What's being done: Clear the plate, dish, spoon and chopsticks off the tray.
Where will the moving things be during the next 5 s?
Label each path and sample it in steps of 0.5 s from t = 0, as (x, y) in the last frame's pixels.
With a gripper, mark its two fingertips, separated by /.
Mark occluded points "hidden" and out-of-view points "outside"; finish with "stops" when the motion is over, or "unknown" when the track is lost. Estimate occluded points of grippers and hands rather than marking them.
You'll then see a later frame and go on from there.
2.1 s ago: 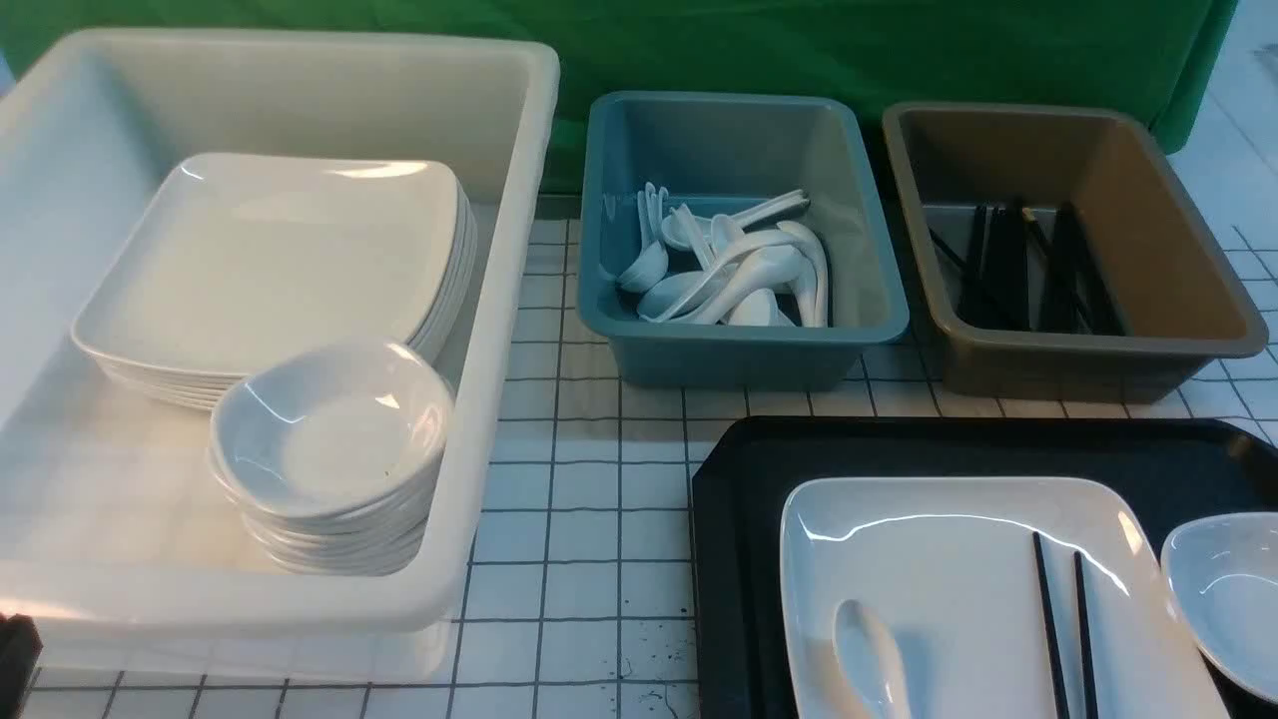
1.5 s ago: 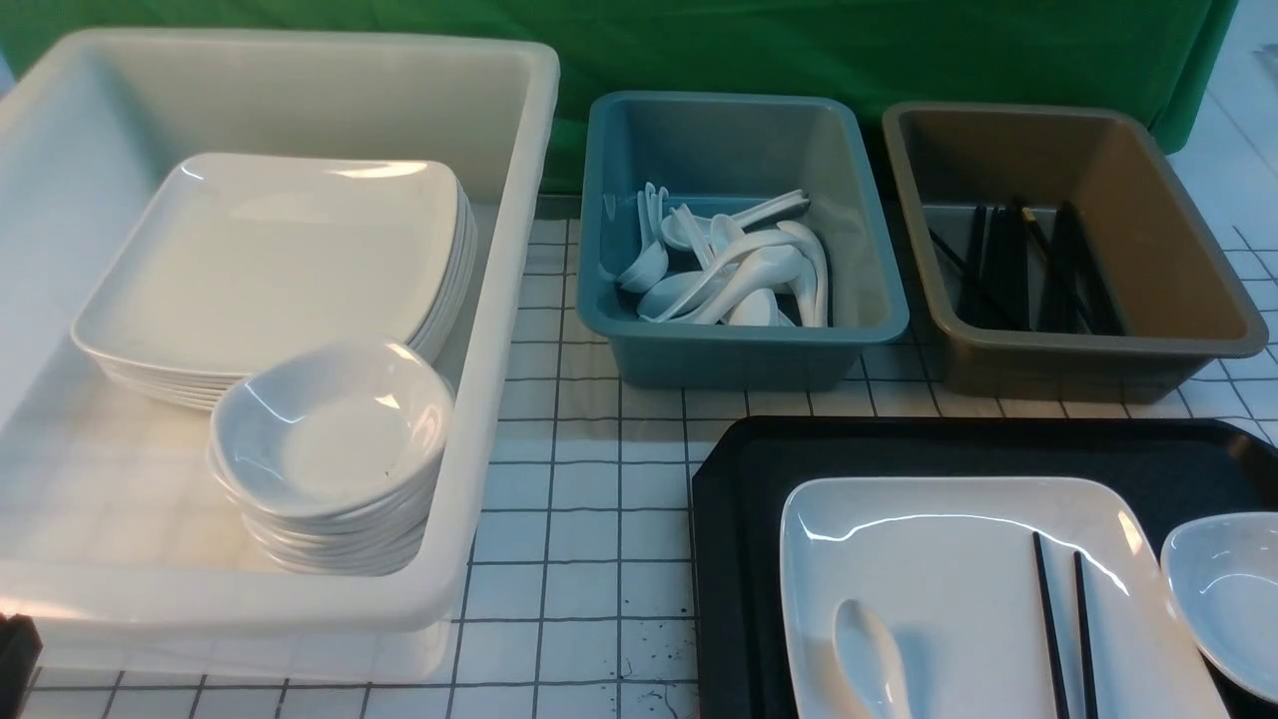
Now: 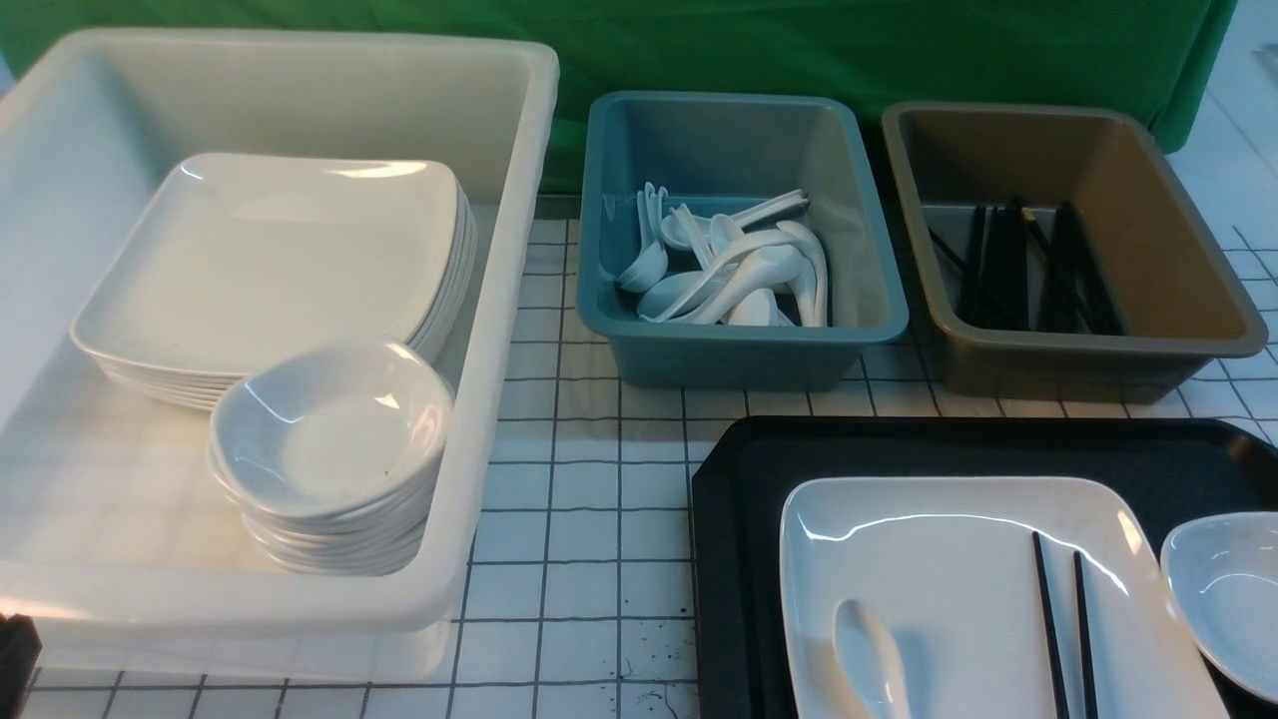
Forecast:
black chopstick: (1052, 639) (1052, 639) (1052, 639) (1052, 639) (1055, 642) (1057, 650) (1079, 621) (1157, 400) (1117, 129) (1033, 193) (986, 266)
black chopstick: (1086, 649) (1086, 649) (1086, 649) (1086, 649) (1069, 649) (1064, 654) (1087, 624) (1164, 406) (1123, 141) (1050, 201) (1018, 268)
robot's right gripper: outside outside outside (1068, 707)/(1160, 715) outside outside outside (1151, 370)/(1183, 366) (1091, 55)/(1117, 55) (1031, 171)/(1073, 171) outside

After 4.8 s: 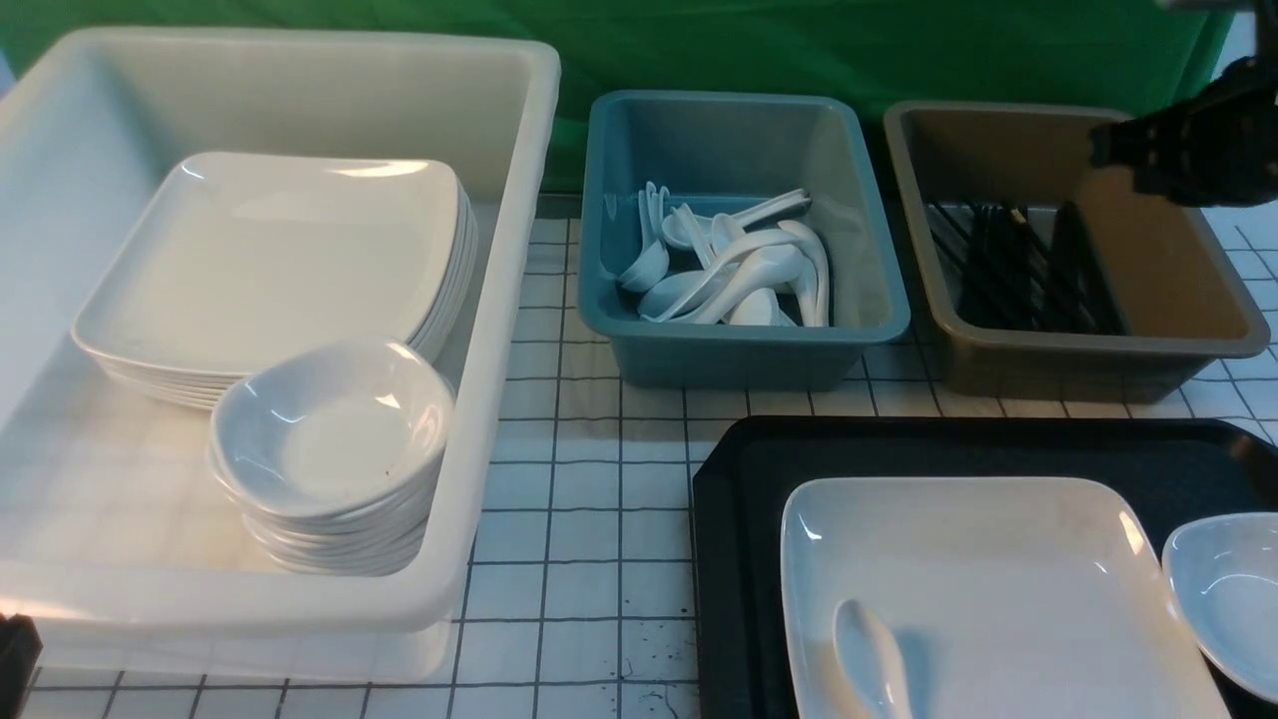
white soup spoon: (875, 669) (875, 669) (875, 669) (875, 669) (875, 669) (875, 669) (875, 669) (875, 669) hidden hidden (929, 280)
robot's left gripper: (11, 632)/(17, 632) (11, 632)/(17, 632) (7, 619)/(13, 619) outside outside (436, 524)/(439, 523) outside outside outside outside (1006, 478)/(1006, 485)
robot's right gripper: (1148, 169)/(1153, 169) outside outside outside outside outside outside outside stops

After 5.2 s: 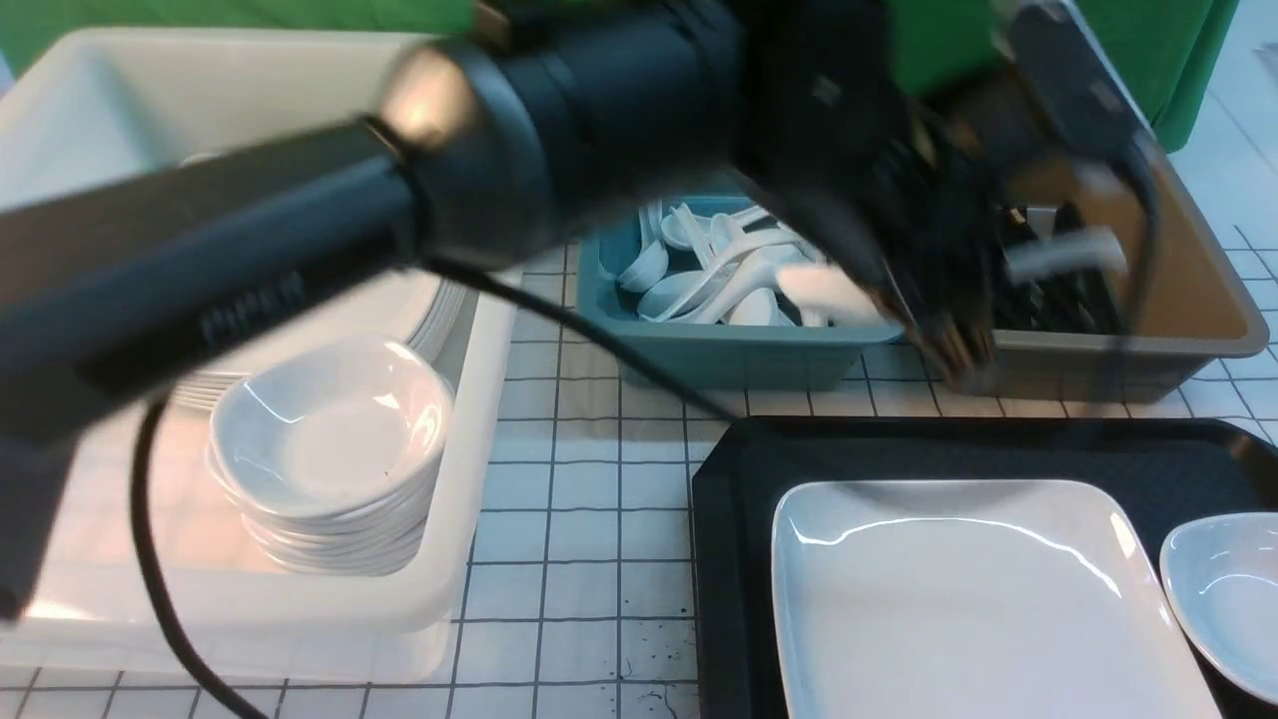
white soup spoon: (929, 280) (850, 270) (770, 260) (736, 254) stops
white square plate: (977, 621) (977, 621) (977, 621) (977, 621) (977, 621) (977, 621) (983, 621) (1016, 620) (1048, 618) (1064, 618) (1010, 621)
small white dish: (1242, 599) (1242, 599) (1242, 599) (1242, 599) (1242, 599) (1242, 599) (1244, 601) (1255, 609) (1266, 617) (1274, 623) hidden
robot's left gripper: (968, 284)/(971, 289) outside (743, 149)/(795, 154) (777, 276)/(782, 277) (736, 542)/(737, 542) (808, 628)/(842, 639) (785, 652)/(870, 675) (824, 639)/(910, 651) (873, 646)/(892, 649) (906, 608)/(914, 609) (906, 510)/(909, 511)

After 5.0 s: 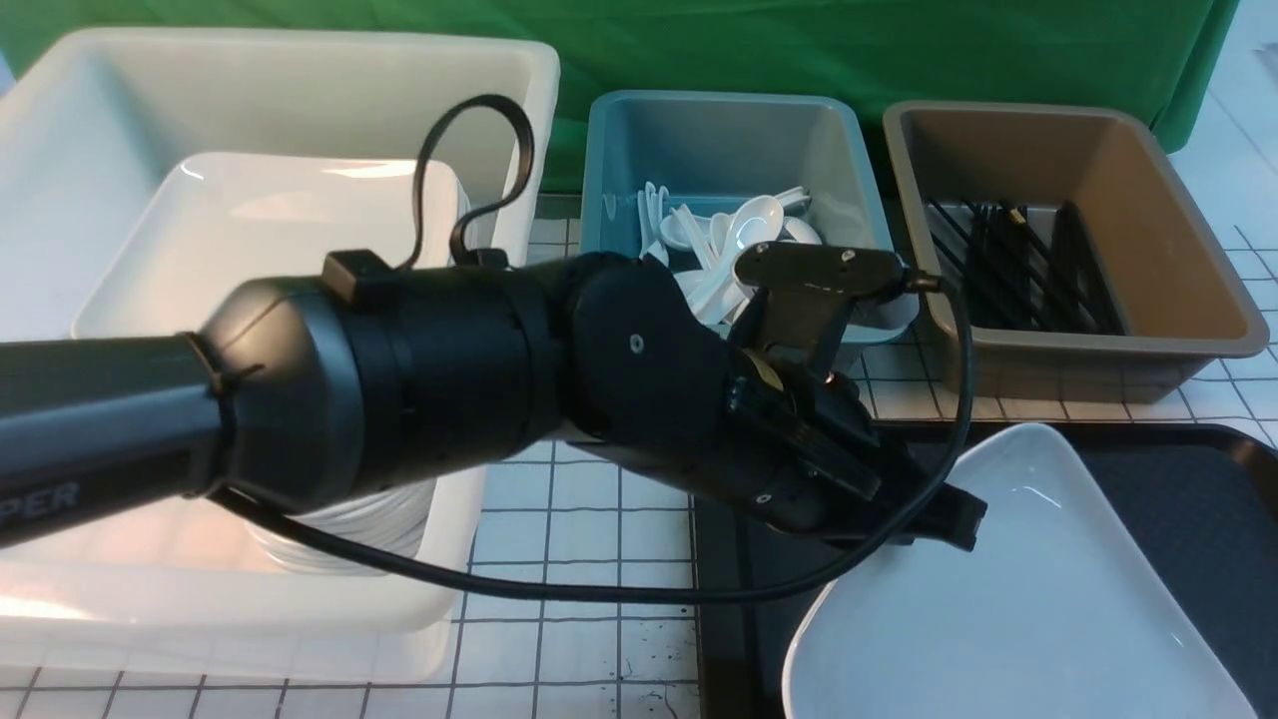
white square plate: (1014, 623) (944, 588) (889, 572) (892, 593) (891, 610) (889, 616) (889, 619) (885, 614) (871, 586) (893, 579) (917, 577)
robot's left gripper: (910, 509)/(912, 510) (810, 436)/(812, 436) (766, 467)/(768, 468) (762, 490)/(764, 490) (760, 508)/(762, 508) (759, 516)/(761, 517) (758, 520)/(760, 520) (758, 519)/(760, 519) (740, 501)/(741, 501) (805, 556)/(860, 580) (817, 606)/(870, 625)
robot's right gripper: outside outside outside outside outside outside outside outside outside outside (1071, 714)/(1077, 714)

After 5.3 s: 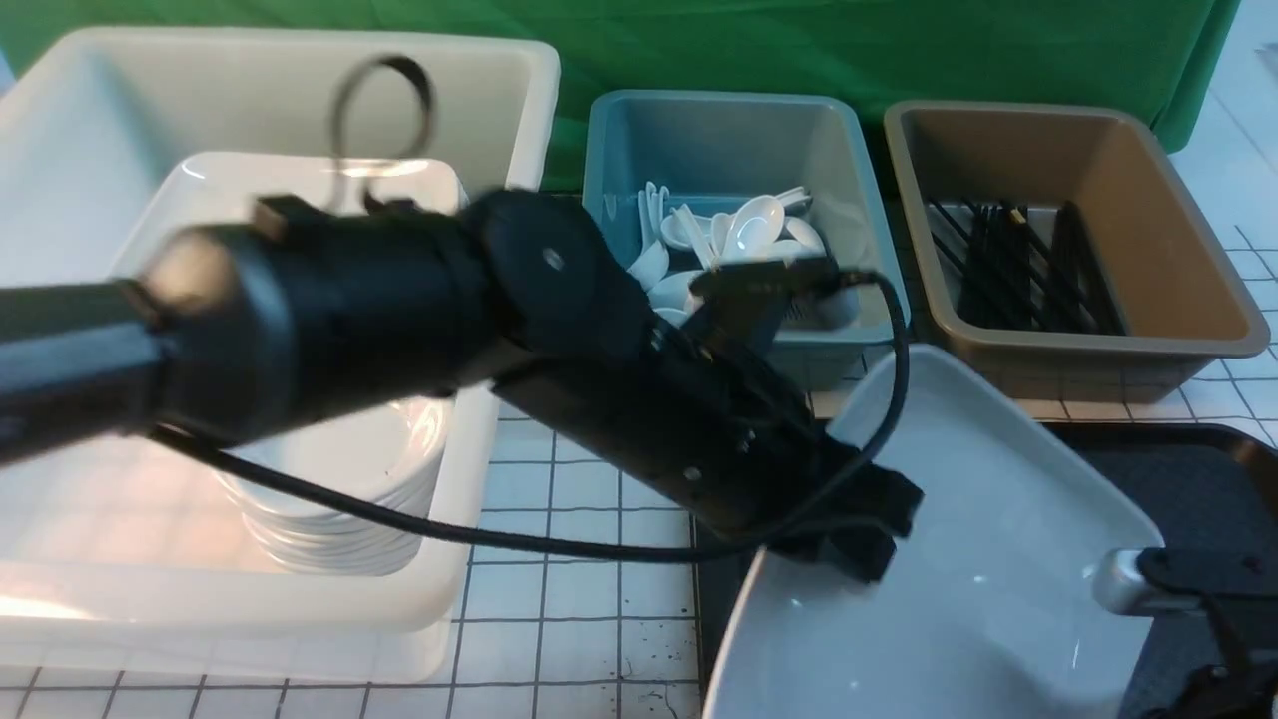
white square plate: (933, 575) (795, 344) (257, 107) (218, 119) (271, 172) (292, 226) (284, 252) stops
robot's left gripper: (852, 540)/(871, 545) (682, 264)/(697, 261) outside/(3, 2) (91, 112)/(99, 99) (162, 192)/(176, 173) (205, 338)/(260, 291) (200, 326)/(259, 278) (470, 245)/(485, 241) (609, 358)/(609, 358) stops

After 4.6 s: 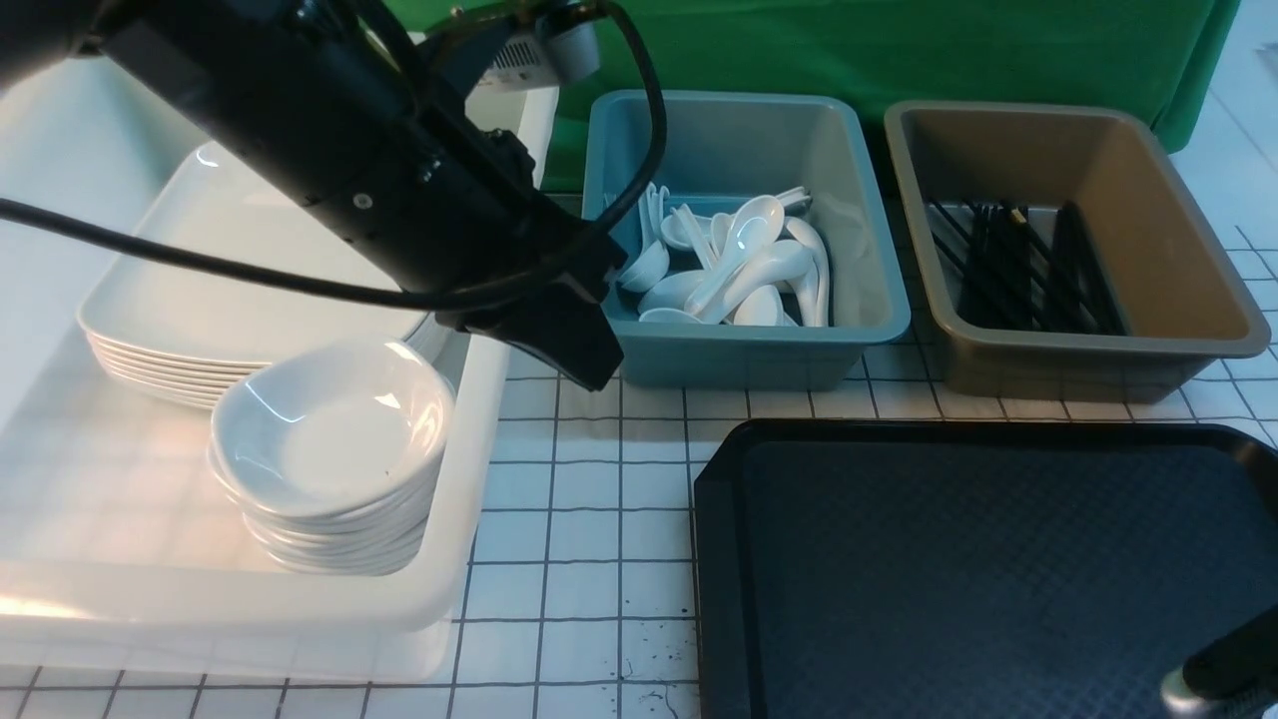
small white dish: hidden hidden hidden (718, 349) (315, 401) (324, 417) stops
robot's left gripper: (604, 359)/(604, 359) (593, 360)/(593, 360) (419, 225)/(419, 225) outside outside outside (124, 92)/(124, 91) (477, 264)/(478, 265) (472, 288)/(473, 288) (410, 287)/(411, 288) (410, 286)/(411, 286)
robot's right gripper: outside outside (1250, 693)/(1264, 684) (634, 330)/(647, 318) (297, 508)/(302, 490) (318, 514)/(341, 439) (963, 319)/(966, 310) outside outside outside outside

